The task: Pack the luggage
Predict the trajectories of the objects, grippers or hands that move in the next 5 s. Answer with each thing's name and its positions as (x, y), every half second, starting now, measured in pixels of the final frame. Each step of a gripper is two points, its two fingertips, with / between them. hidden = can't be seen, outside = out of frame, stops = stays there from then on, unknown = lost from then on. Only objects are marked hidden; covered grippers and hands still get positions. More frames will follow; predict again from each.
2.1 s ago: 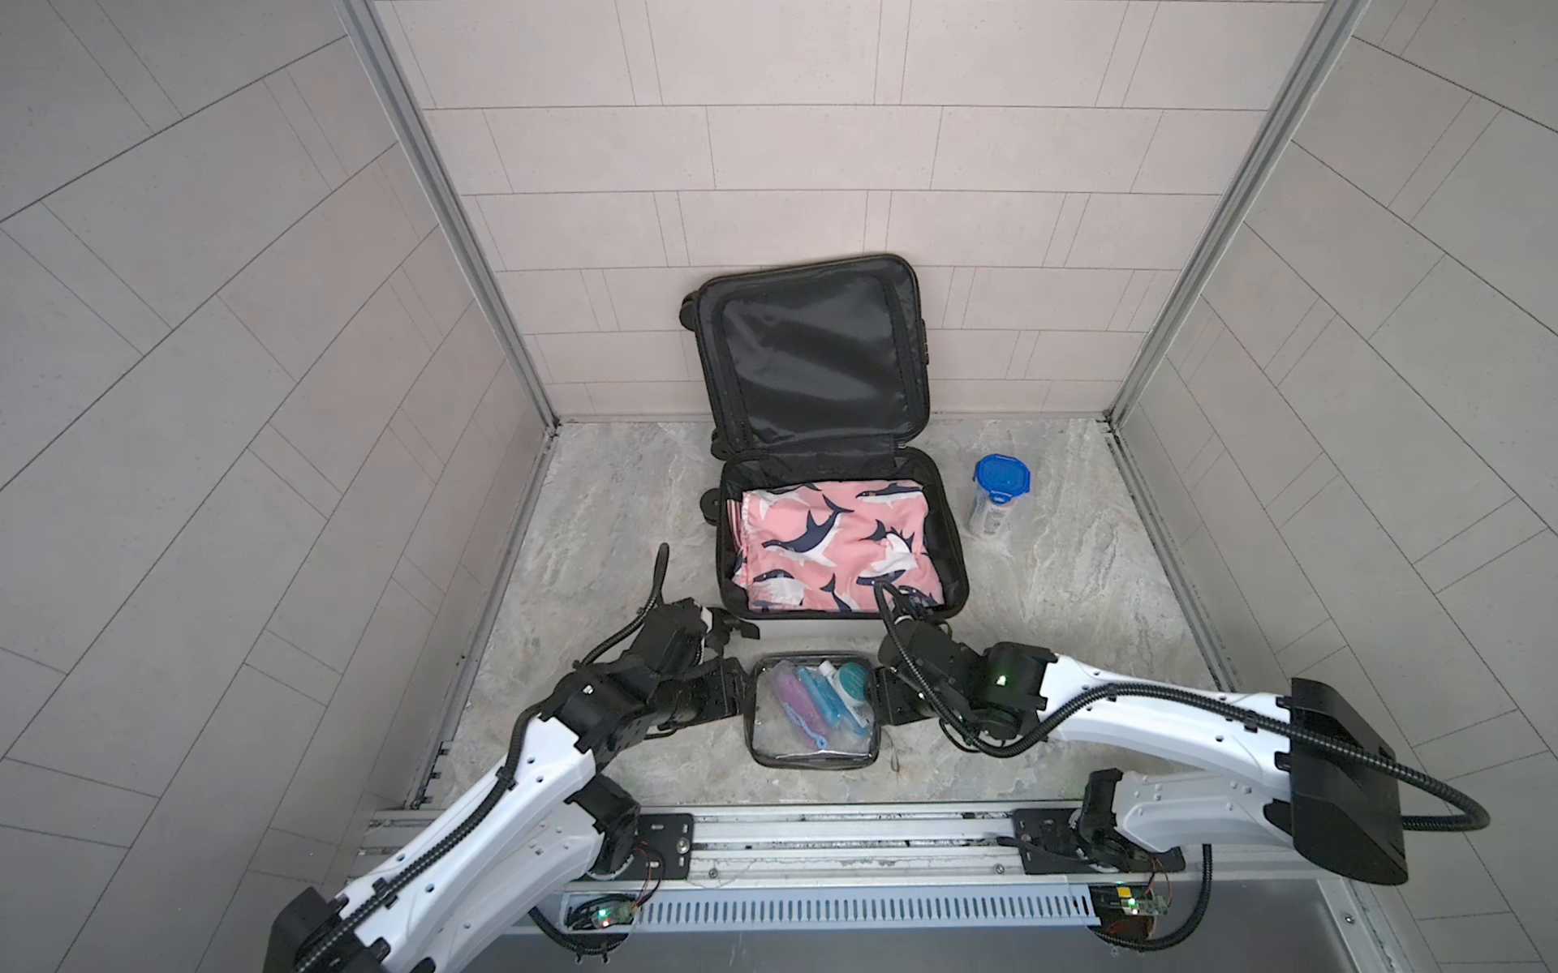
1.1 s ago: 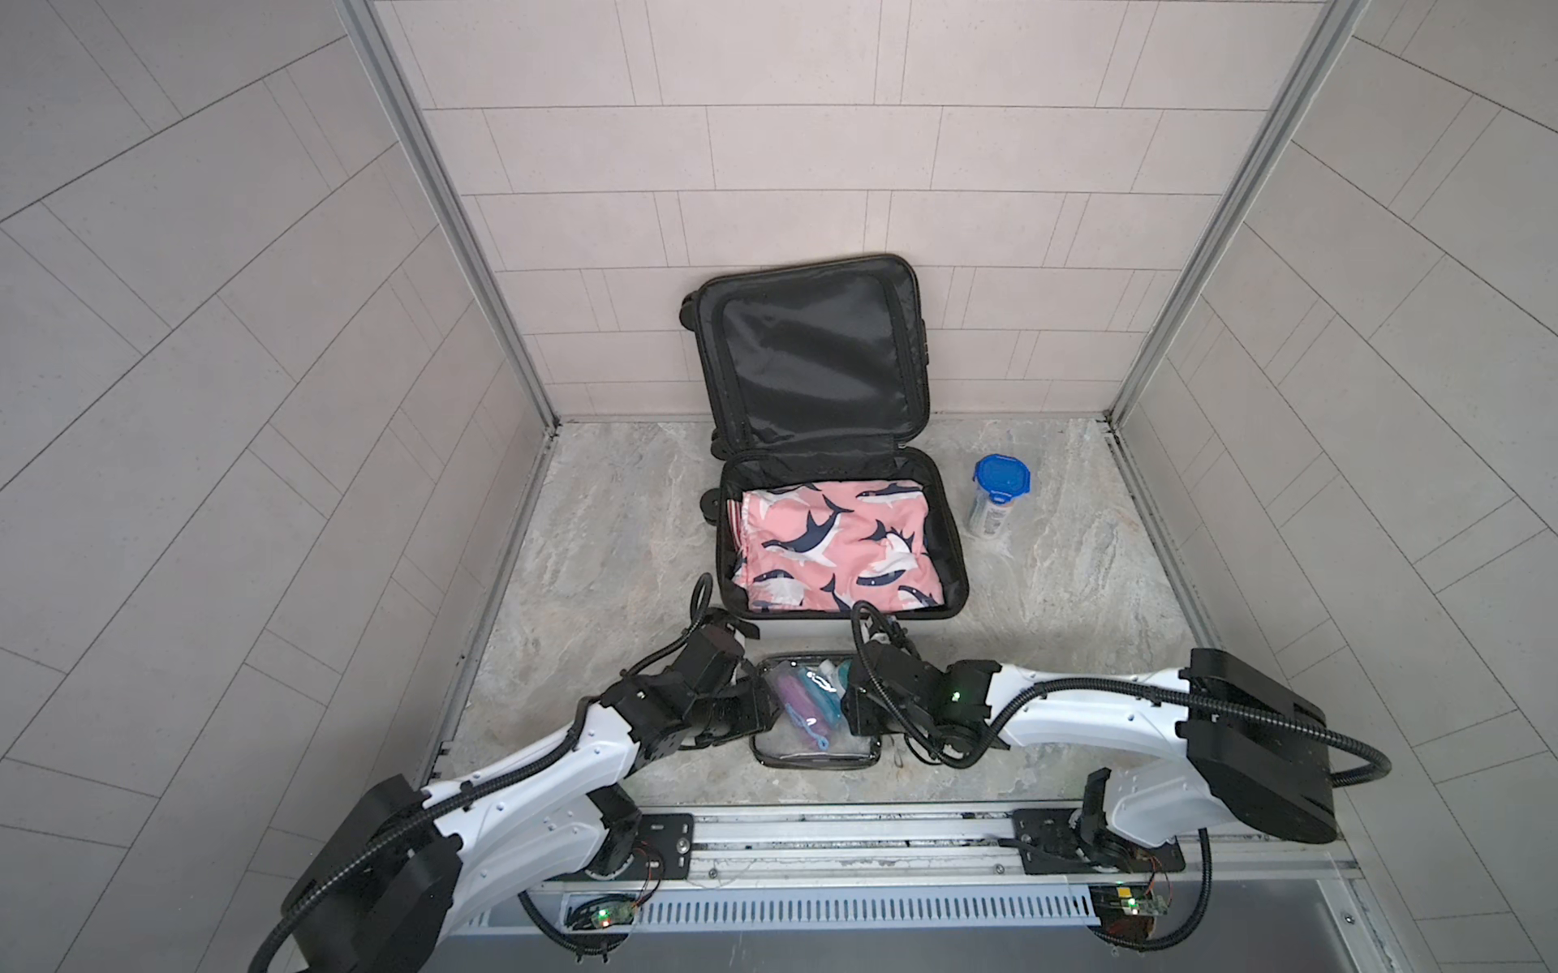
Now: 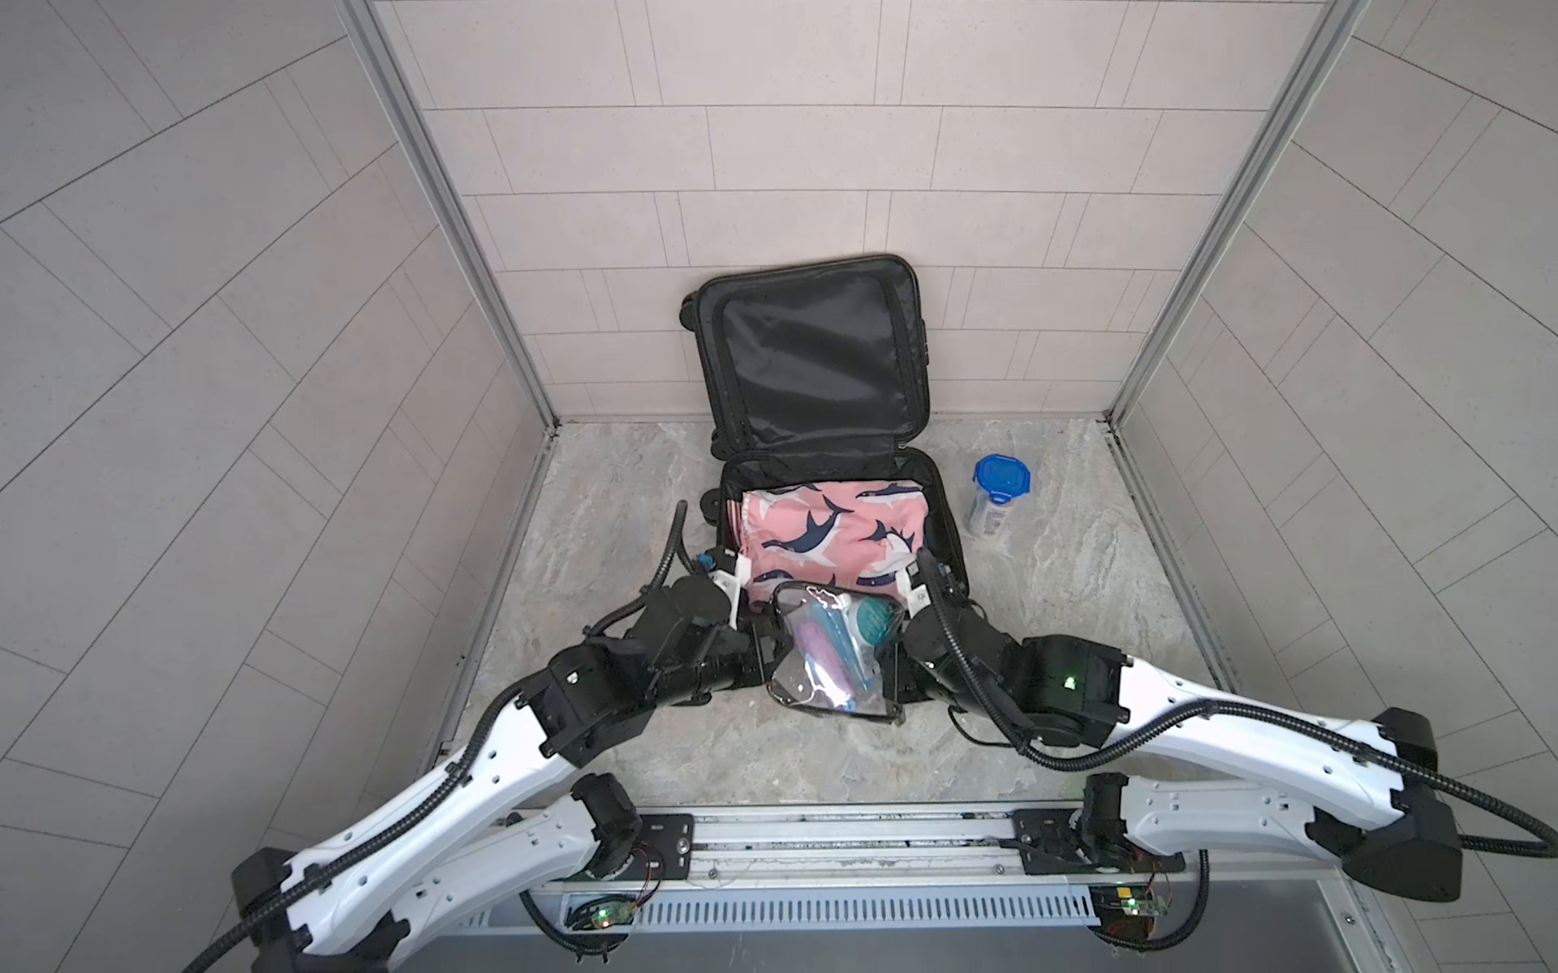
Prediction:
clear toiletry pouch with black trim: (833, 649) (830, 542) (798, 542) stops
left gripper: (784, 652)/(781, 642) (791, 549)/(788, 539) (762, 542)/(760, 533) (763, 545)/(761, 533) (765, 543)/(762, 521) (760, 547)/(758, 520) (797, 595)/(799, 567) (805, 607)/(807, 579) (803, 611)/(806, 584) (802, 611)/(805, 583) (791, 591)/(790, 562)
right gripper: (889, 657)/(889, 647) (873, 543)/(873, 533) (828, 535)/(828, 525) (826, 535)/(826, 523) (830, 525)/(830, 503) (902, 481)/(902, 454) (959, 468)/(960, 440) (963, 469)/(967, 441) (960, 475)/(965, 448) (965, 482)/(968, 456) (976, 472)/(979, 448)

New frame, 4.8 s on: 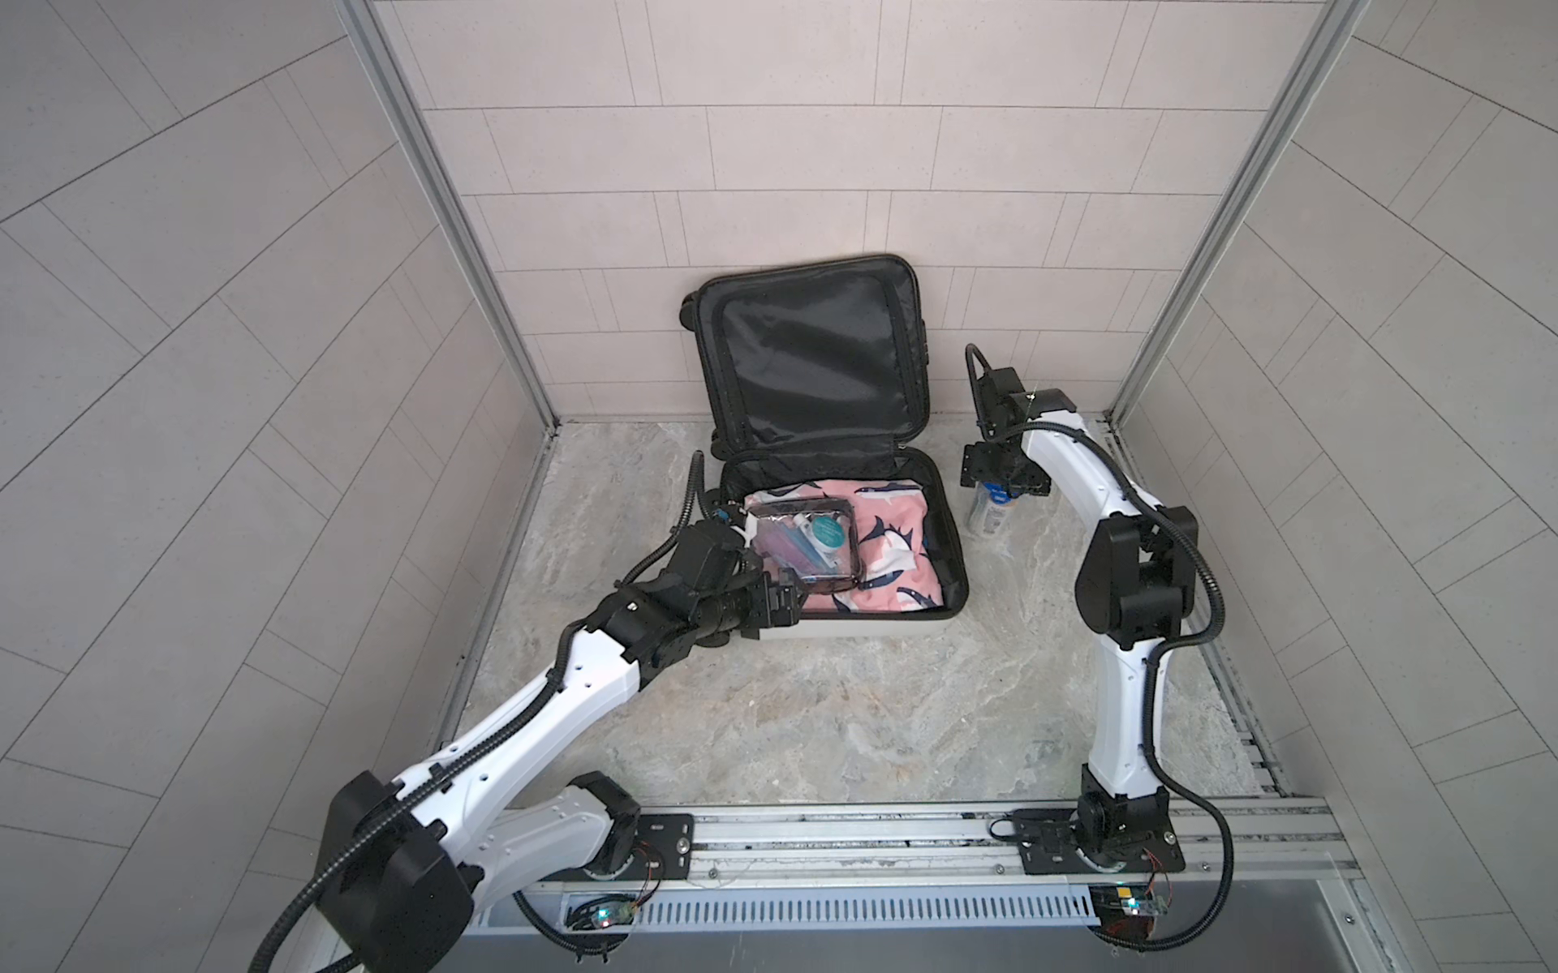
clear container with blue lid: (993, 496) (975, 464) (848, 448) (795, 461) (793, 476) stops
left gripper: (801, 611)/(803, 581) (780, 565)/(774, 536) (771, 530)/(760, 503) (763, 533)/(751, 504) (760, 535)/(748, 508) (757, 533)/(745, 506) (755, 530)/(743, 504) (753, 527)/(741, 500) (727, 477)/(713, 454) (706, 426)/(693, 405) (706, 385)/(695, 363)
right gripper: (969, 486)/(971, 462) (963, 455)/(963, 431) (858, 443)/(850, 418) (816, 456)/(806, 433) (813, 471)/(805, 448) (827, 461)/(820, 435) (837, 440)/(833, 416) (816, 471)/(811, 446) (820, 455)/(817, 430) (857, 421)/(856, 395) (903, 374)/(905, 347)

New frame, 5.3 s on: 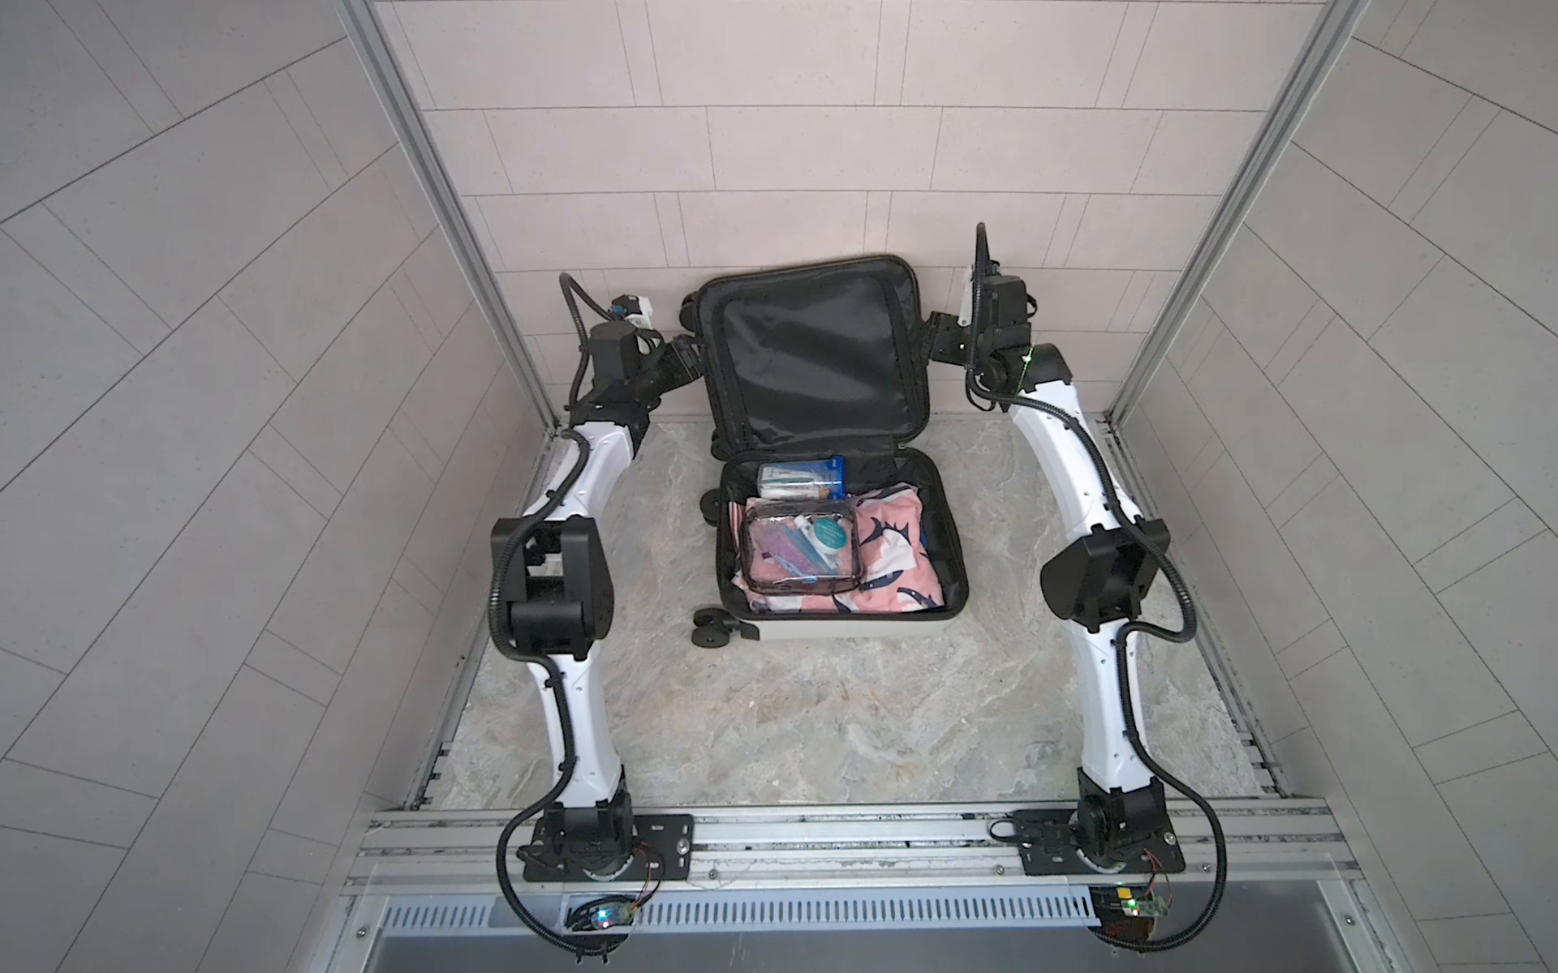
white wheeled suitcase with black lining: (825, 448) (825, 448) (825, 448) (826, 448) (828, 449) (829, 463) (829, 486) (828, 511) (827, 523) stops
left gripper: (708, 362)/(699, 341) (707, 350)/(699, 329) (707, 342)/(701, 325) (708, 342)/(704, 331) (703, 356)/(698, 346) (702, 400)/(697, 389) (696, 457)/(689, 443) (682, 513)/(673, 497) (670, 528)/(659, 508) (660, 516)/(645, 491) (683, 537)/(672, 515)
right gripper: (925, 348)/(927, 321) (909, 349)/(911, 326) (912, 339)/(914, 321) (920, 337)/(920, 325) (929, 347)/(929, 335) (941, 392)/(943, 380) (950, 461)/(952, 448) (955, 531)/(957, 517) (970, 579)/(973, 559) (993, 611)/(996, 581) (970, 633)/(977, 607)

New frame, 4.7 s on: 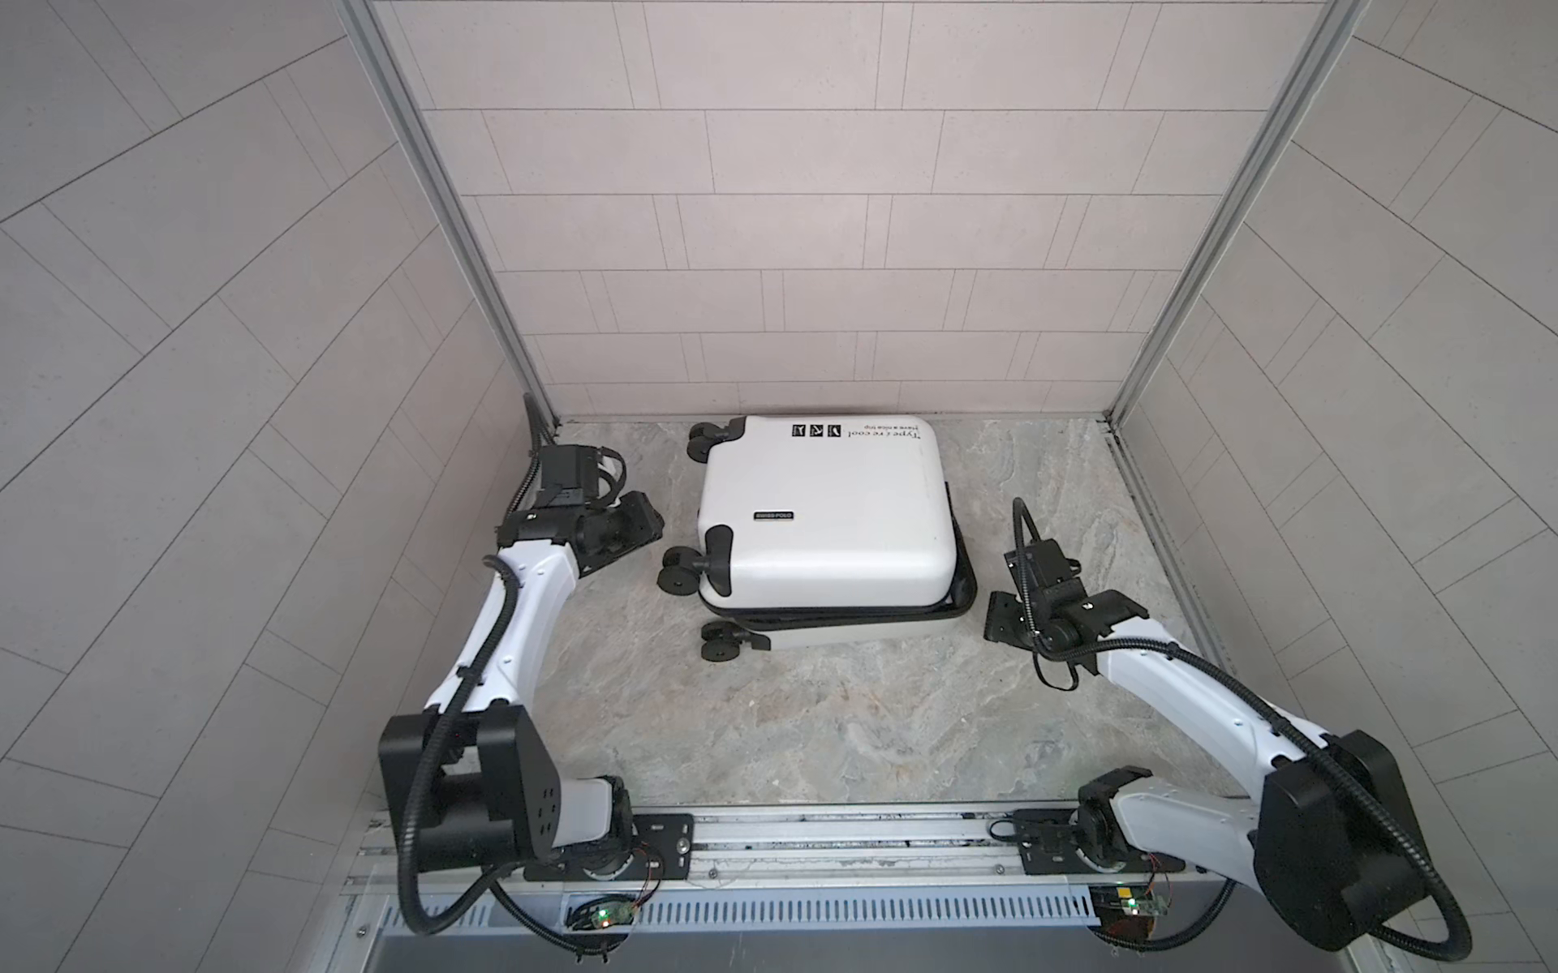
white wheeled suitcase with black lining: (825, 528) (832, 526) (843, 515) (862, 507) (873, 506) (874, 506) (858, 496) (837, 490) stops
left gripper: (662, 528)/(650, 504) (697, 543)/(686, 523) (735, 583)/(729, 565) (812, 601)/(811, 582) (833, 610)/(838, 586) (734, 490)/(725, 466) (732, 484)/(726, 465) (732, 526)/(725, 509) (728, 529)/(719, 510) (718, 576)/(708, 555) (713, 615)/(706, 594)
right gripper: (986, 630)/(991, 601) (960, 634)/(967, 612) (955, 591)/(962, 573) (984, 567)/(993, 546) (997, 562)/(1007, 538) (992, 544)/(1002, 522) (971, 505)/(979, 487) (937, 469)/(943, 452) (946, 472)/(952, 449) (951, 512)/(957, 488) (927, 567)/(925, 540)

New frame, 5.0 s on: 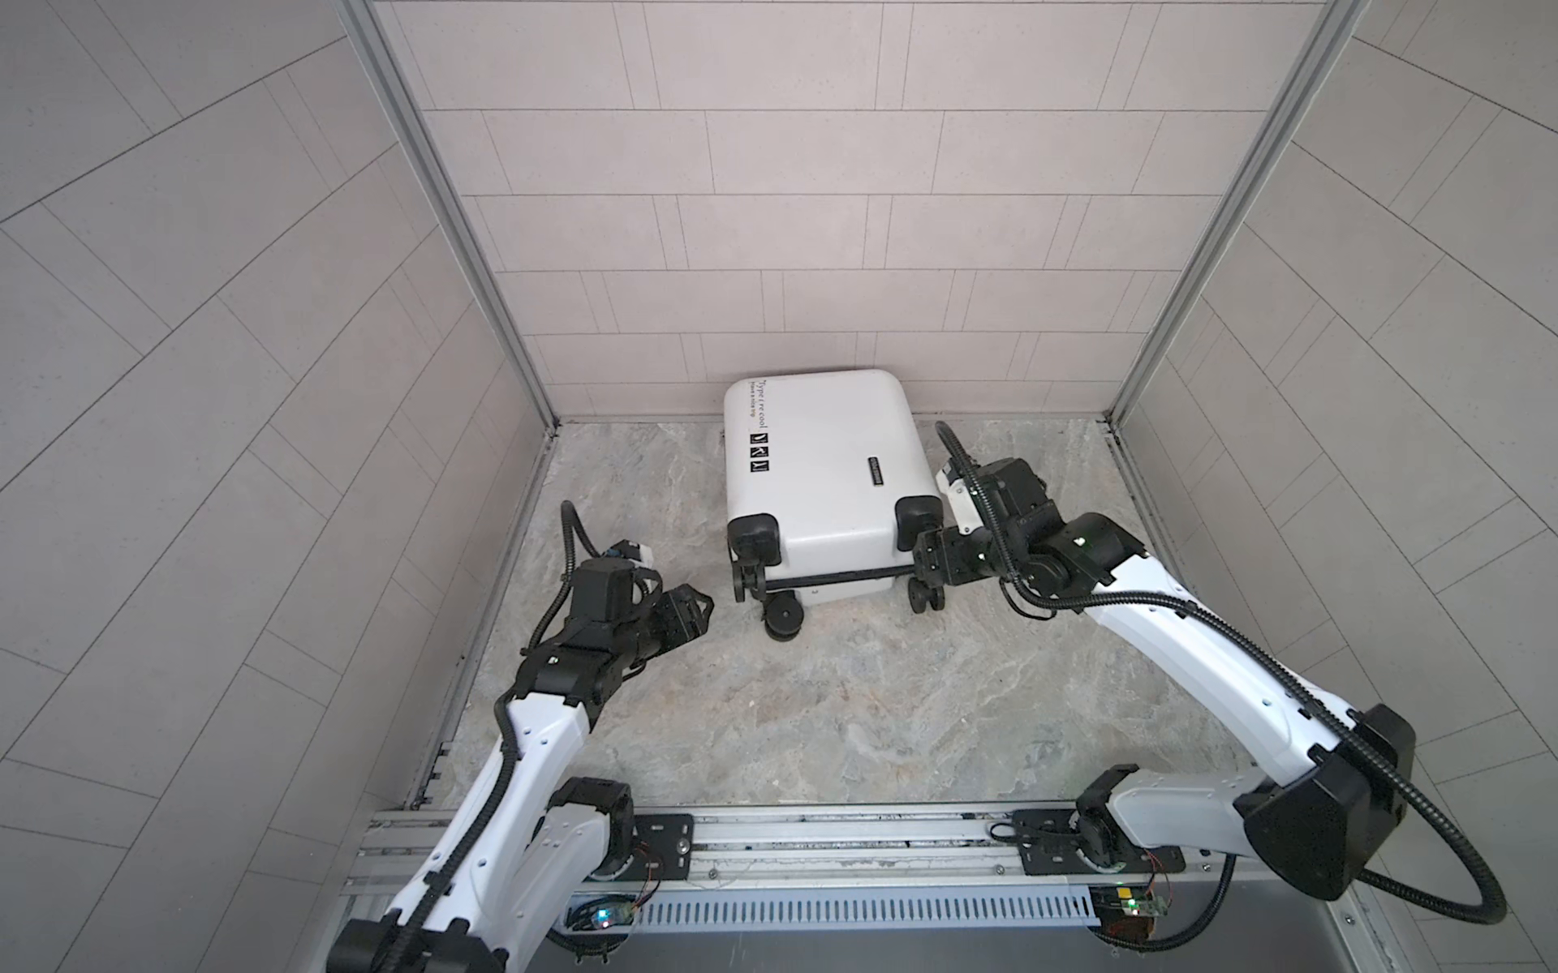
white wheeled suitcase with black lining: (833, 489) (833, 489) (825, 479) (829, 481) (838, 468) (842, 459) (842, 457) (842, 457) (842, 457) (854, 469) (859, 474)
left gripper: (713, 615)/(706, 594) (721, 603)/(708, 584) (723, 589)/(713, 569) (737, 583)/(729, 567) (783, 583)/(777, 567) (784, 588)/(789, 559) (779, 592)/(788, 562) (776, 597)/(787, 569) (772, 594)/(783, 568) (783, 578)/(791, 562) (802, 580)/(807, 568)
right gripper: (927, 567)/(925, 540) (913, 564)/(908, 542) (918, 533)/(913, 513) (926, 525)/(921, 505) (945, 521)/(940, 500) (914, 559)/(904, 536) (881, 571)/(869, 548) (850, 573)/(838, 552) (825, 574)/(813, 555) (849, 586)/(836, 566) (860, 593)/(848, 573)

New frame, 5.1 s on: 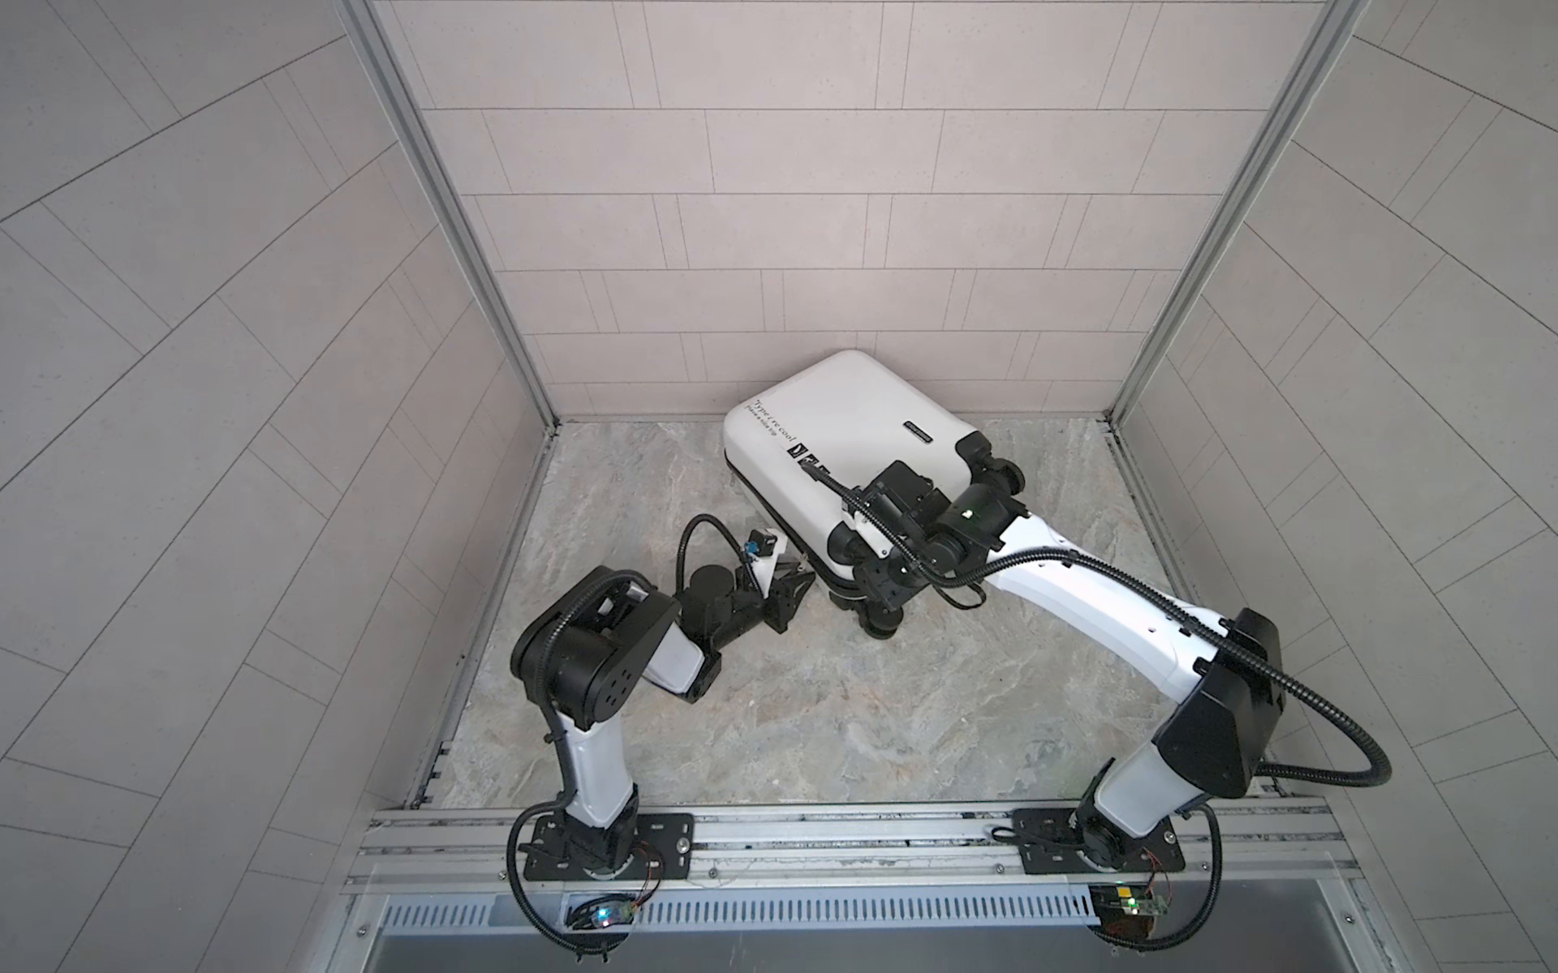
left gripper: (806, 581)/(811, 569) (804, 577)/(808, 566) (801, 573)/(806, 563) (809, 581)/(812, 572) (820, 595)/(823, 585) (832, 609)/(834, 599) (842, 619)/(843, 610) (852, 623)/(852, 613) (852, 623)/(852, 613) (850, 625)/(850, 615) (830, 623)/(833, 613)
right gripper: (862, 594)/(850, 574) (862, 592)/(850, 573) (862, 591)/(850, 572) (859, 586)/(846, 567) (857, 584)/(845, 564) (855, 588)/(843, 568) (872, 585)/(860, 564) (920, 564)/(910, 540) (884, 615)/(872, 591) (859, 589)/(847, 569) (823, 579)/(811, 559)

